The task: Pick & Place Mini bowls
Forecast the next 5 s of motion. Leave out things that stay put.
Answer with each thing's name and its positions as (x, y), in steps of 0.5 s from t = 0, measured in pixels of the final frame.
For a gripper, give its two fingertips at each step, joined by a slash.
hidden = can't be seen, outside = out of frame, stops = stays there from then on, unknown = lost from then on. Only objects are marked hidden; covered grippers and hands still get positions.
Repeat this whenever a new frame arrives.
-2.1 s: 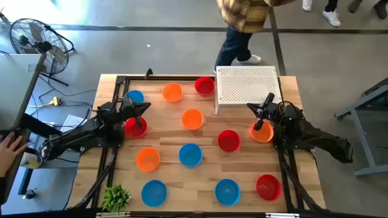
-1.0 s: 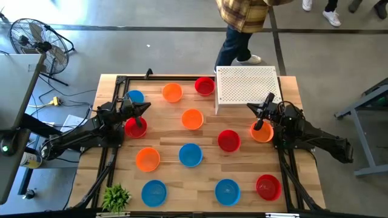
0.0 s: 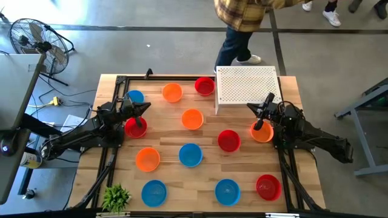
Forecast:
red mini bowl: (229, 140) (229, 140) (229, 140) (229, 140) (229, 140) (229, 140) (229, 140) (227, 141) (229, 131) (239, 104) (250, 76)
robot's left gripper: (151, 105)/(151, 105) (151, 105)/(151, 105) (152, 106)/(152, 106) (152, 106)/(152, 106) (153, 108)/(153, 108) (155, 114)/(155, 114) (156, 114)/(156, 114) (156, 113)/(156, 113) (155, 109)/(155, 109) stops
robot's right gripper: (247, 104)/(247, 104) (249, 103)/(249, 103) (253, 104)/(253, 104) (233, 109)/(233, 109) (222, 127)/(223, 126) (236, 138)/(242, 133) (235, 136)/(239, 134) (234, 136)/(235, 136) (228, 132)/(228, 132) (249, 85)/(249, 85) (262, 68)/(262, 68)

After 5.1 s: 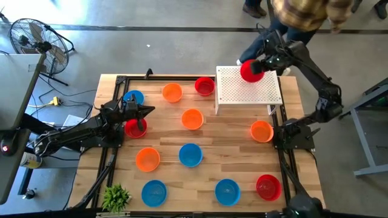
red mini bowl: (252, 71) (255, 70) (258, 69) (261, 68) stops
robot's left gripper: (155, 108)/(155, 108) (155, 108)/(155, 108) (155, 108)/(155, 108) (155, 108)/(155, 108) (155, 108)/(155, 108) (154, 108)/(154, 108) (154, 108)/(154, 108) (160, 106)/(160, 106) (162, 87)/(165, 88) (163, 90)/(165, 92) (163, 90)/(164, 90)
robot's right gripper: (261, 68)/(261, 68) (265, 65)/(265, 65) (271, 67)/(272, 67) (272, 67)/(273, 67) (270, 67)/(273, 66) (255, 66)/(256, 66) (235, 85)/(235, 85) (230, 95)/(230, 95) stops

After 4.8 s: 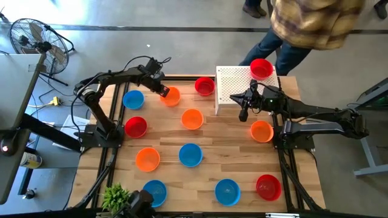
orange mini bowl: (170, 96) (172, 93) (178, 101) (185, 110) (189, 118) (190, 122) (191, 125) (192, 127) (192, 127) (194, 127) (206, 97)
robot's left gripper: (163, 91)/(164, 92) (165, 86)/(165, 86) (175, 98)/(175, 98) (181, 104)/(181, 104) (184, 109)/(184, 109) (185, 113)/(185, 113) (187, 116)/(187, 116) (188, 117)/(188, 117) (189, 117)/(189, 118) (186, 105)/(187, 109) (175, 107)/(175, 108)
robot's right gripper: (230, 96)/(230, 96) (230, 97)/(230, 97) (230, 106)/(230, 106) (229, 115)/(230, 113) (225, 124)/(226, 119) (214, 133)/(213, 127) (204, 135)/(201, 130) (202, 134)/(200, 131) (201, 136)/(201, 136) (201, 139)/(201, 138) (208, 114)/(208, 114)

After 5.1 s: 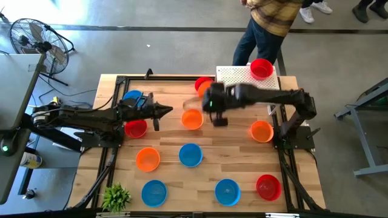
orange mini bowl: (209, 91) hidden (235, 65) stops
blue mini bowl: (190, 155) (190, 155) (190, 155) (190, 155) (190, 155) (190, 155) (190, 155) (190, 155) (191, 154) (202, 148) (220, 141)
robot's right gripper: (212, 104)/(212, 104) (229, 79)/(229, 79) (230, 78)/(230, 78) (230, 77)/(230, 77) (230, 77)/(231, 74) (224, 80)/(225, 77) (214, 114)/(214, 114) (201, 138)/(202, 137) (197, 148)/(199, 144) (203, 144)/(204, 143) (229, 134)/(229, 134)

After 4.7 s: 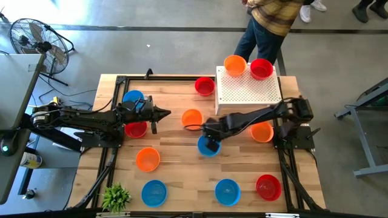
blue mini bowl: (209, 145) (228, 139) (229, 138) (231, 137) (232, 136) (233, 137) (237, 121) (241, 105) (245, 89) hidden hidden
robot's right gripper: (215, 135)/(215, 135) (236, 133)/(236, 133) (237, 130)/(240, 128) (227, 148)/(230, 141) (228, 147)/(230, 141) (230, 147)/(230, 147) (222, 150)/(222, 150) (223, 136)/(223, 136) (244, 104)/(244, 104) (246, 100)/(246, 100) (246, 99)/(246, 99)

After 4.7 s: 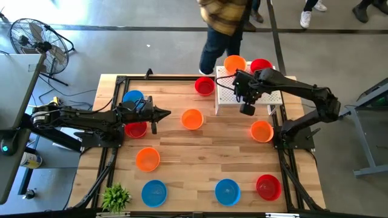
robot's left gripper: (171, 112)/(171, 112) (171, 112)/(171, 112) (171, 112)/(171, 112) (171, 112)/(171, 112) (171, 112)/(171, 112) (171, 112)/(171, 112) (171, 112)/(171, 112) (171, 112)/(171, 112) (171, 112)/(171, 112) (171, 115)/(171, 115) (158, 118)/(159, 120)
robot's right gripper: (246, 100)/(246, 100) (246, 99)/(246, 98) (245, 99)/(245, 99) (245, 99)/(245, 98) (245, 99)/(245, 98) (244, 99)/(244, 98) (246, 99)/(247, 95) (238, 104)/(238, 102) (226, 115)/(226, 115) (225, 118)/(225, 118) (225, 118)/(225, 118)

